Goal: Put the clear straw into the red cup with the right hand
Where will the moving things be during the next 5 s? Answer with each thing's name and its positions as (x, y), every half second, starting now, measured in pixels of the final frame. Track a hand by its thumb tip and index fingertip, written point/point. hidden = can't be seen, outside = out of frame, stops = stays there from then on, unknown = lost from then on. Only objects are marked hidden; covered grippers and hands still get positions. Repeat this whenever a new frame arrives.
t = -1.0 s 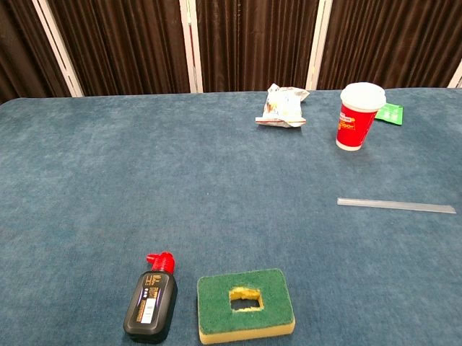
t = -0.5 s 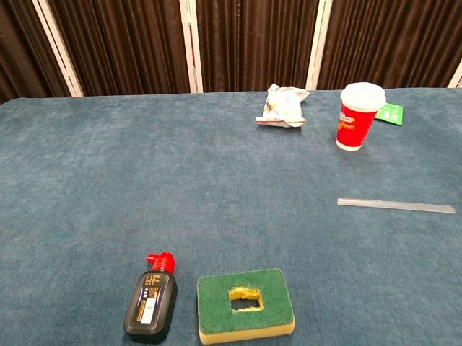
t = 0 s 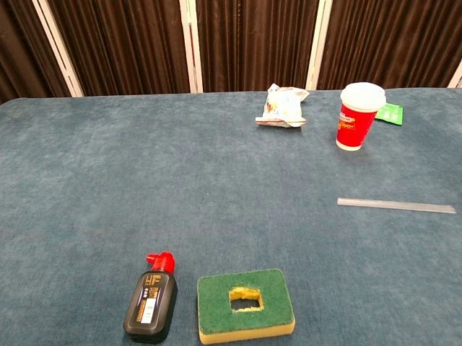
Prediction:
clear straw: (396, 205) (396, 205) (396, 205) (396, 205) (396, 205) (396, 205) (398, 205) (391, 192) (383, 79) (390, 9) (385, 1)
right robot hand: outside (458, 143)/(451, 116) (399, 185)/(388, 164) (395, 194)/(387, 177) (390, 206)/(387, 192) (388, 208)/(386, 195) (391, 210)/(390, 200) (382, 196)/(380, 187) (384, 91)/(382, 76) outside (388, 0)/(390, 0)

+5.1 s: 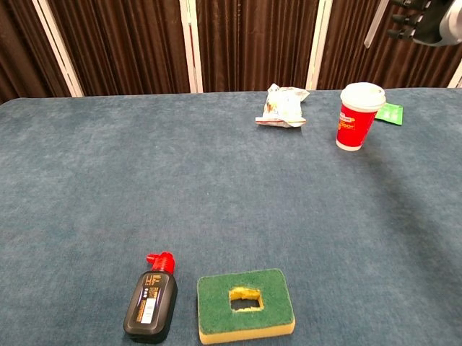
clear straw: (384, 1) (393, 20) (394, 35) (392, 39) (395, 45) (392, 46) (391, 43) (392, 46) (387, 66) (372, 97) (371, 96)
right robot hand: (388, 0)/(390, 0) (393, 13)/(396, 10) (394, 30)/(398, 27) (392, 34)/(396, 32) (395, 40)/(398, 38) (391, 41)/(395, 39) (390, 37)/(394, 35) (391, 40)/(395, 38) (389, 53)/(393, 52) (386, 49)/(390, 51) (400, 31)/(404, 34)

